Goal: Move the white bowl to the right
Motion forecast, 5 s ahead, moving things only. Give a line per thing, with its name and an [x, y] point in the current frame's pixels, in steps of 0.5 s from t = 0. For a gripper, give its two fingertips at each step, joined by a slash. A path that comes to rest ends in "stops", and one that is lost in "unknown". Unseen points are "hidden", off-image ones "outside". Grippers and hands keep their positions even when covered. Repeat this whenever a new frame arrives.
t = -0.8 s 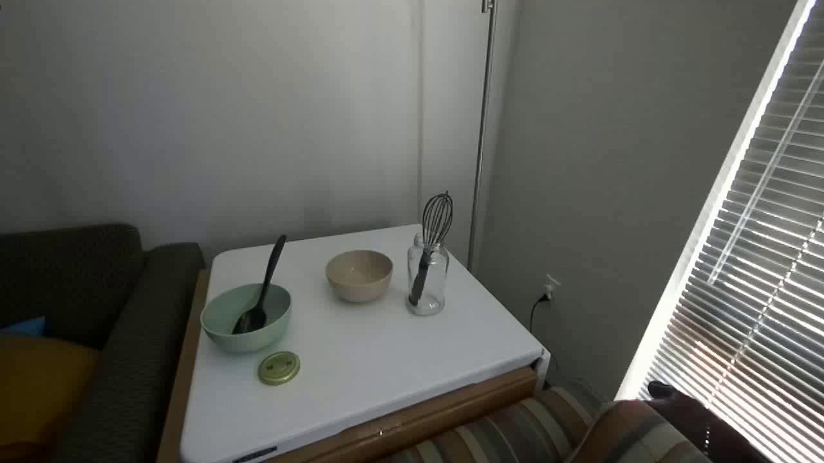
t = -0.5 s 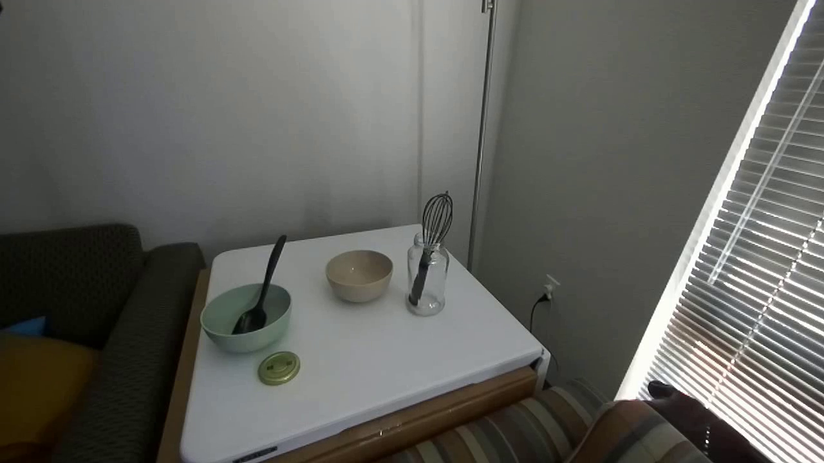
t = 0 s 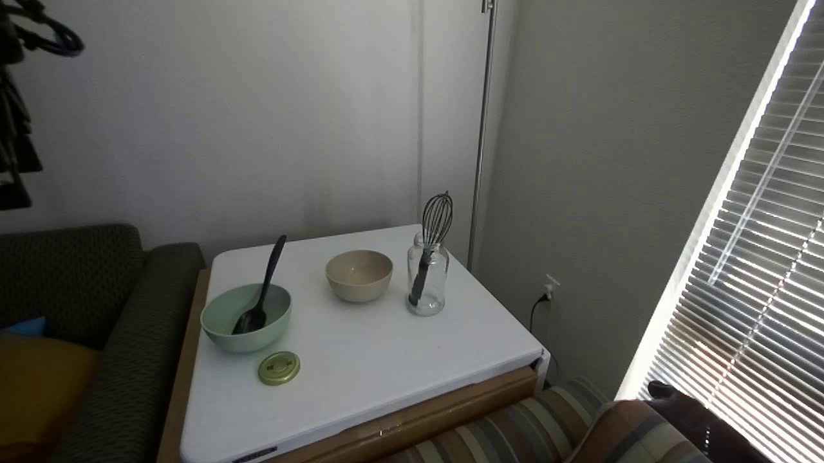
gripper: [24, 199]/[32, 168] [119, 240]/[139, 197] [127, 237]/[144, 195] [245, 229]/[249, 193] [315, 238]/[321, 206] [317, 253]/[323, 222] [344, 298]/[349, 268] [353, 302]/[355, 277] [357, 318]/[359, 302] [361, 299]/[361, 296] [359, 295]/[359, 293]

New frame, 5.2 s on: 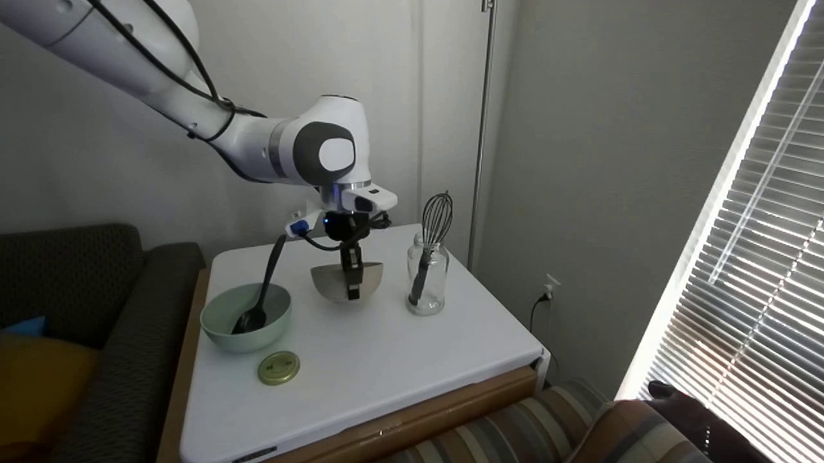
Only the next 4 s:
off-white bowl: [346, 282] [361, 303] [369, 320] [377, 336] [373, 333] stops
gripper: [355, 297]/[354, 295] [366, 319]/[366, 317] [376, 366]/[376, 362] [367, 372]/[367, 368] [376, 367]/[376, 362] [371, 365]/[372, 361] [358, 392]/[363, 363] [351, 384]/[355, 338] [331, 340]/[332, 301]

